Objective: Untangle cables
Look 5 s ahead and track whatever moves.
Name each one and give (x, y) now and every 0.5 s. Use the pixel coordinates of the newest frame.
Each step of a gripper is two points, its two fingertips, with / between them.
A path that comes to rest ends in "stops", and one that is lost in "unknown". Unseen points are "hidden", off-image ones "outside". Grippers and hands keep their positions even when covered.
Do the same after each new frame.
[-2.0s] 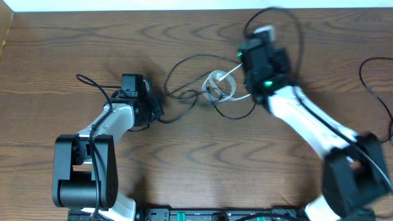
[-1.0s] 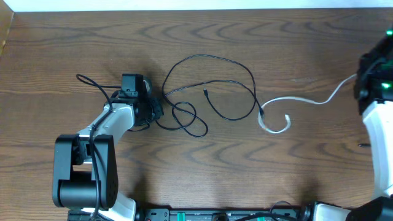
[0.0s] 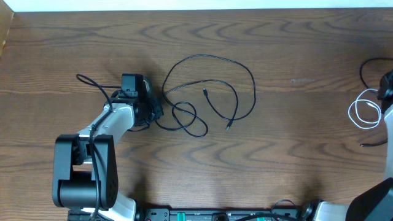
white cable: (365, 110) (370, 112) (376, 112) (376, 112) (376, 112) (376, 112) (376, 112) (376, 112) (377, 115) (380, 120) (381, 122)
long black cable: (203, 98) (203, 98) (203, 98) (202, 98) (202, 98) (201, 99) (225, 86) (315, 75) (343, 78) (355, 86) (363, 90)
robot's left gripper: (157, 115)/(158, 114) (157, 115)/(158, 114) (154, 120)/(155, 119) (134, 115)/(135, 114) (122, 118)/(123, 117) (122, 118)/(124, 117) (122, 118)/(124, 117) (122, 119)/(124, 117) (123, 119)/(124, 118) (122, 116)/(129, 111) (143, 117)/(162, 113)
robot's right gripper: outside (385, 59)/outside (269, 70)/(284, 67) (201, 107)/(214, 98) (181, 126)/(194, 112) (192, 114)/(192, 114) (261, 68)/(261, 68) (375, 58)/(375, 58) outside (388, 64)/outside (301, 82)/(332, 80)

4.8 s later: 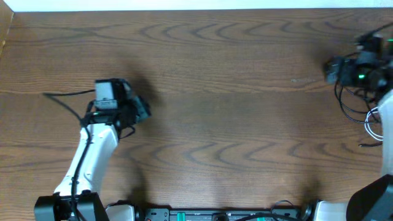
robot's left gripper: (137, 112)/(150, 106) (132, 129)/(158, 127) (118, 129)/(152, 127) (113, 140)/(148, 139) stops
robot's right gripper: (319, 67)/(350, 70) (298, 95)/(330, 94) (311, 99)/(350, 99) (311, 133)/(350, 134) (311, 147)/(350, 149) (327, 131)/(375, 132) (323, 119)/(370, 118) (318, 115)/(362, 116) (297, 124)/(334, 122) stops

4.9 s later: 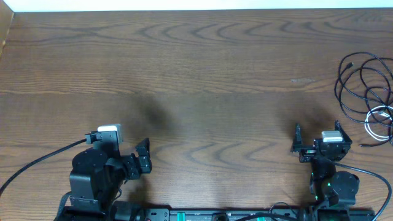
robot's left gripper: (114, 142)/(149, 141) (114, 142)/(149, 141) (108, 138)/(143, 135) (108, 128)/(140, 124) (105, 125)/(137, 120) (107, 129)/(139, 124) stops

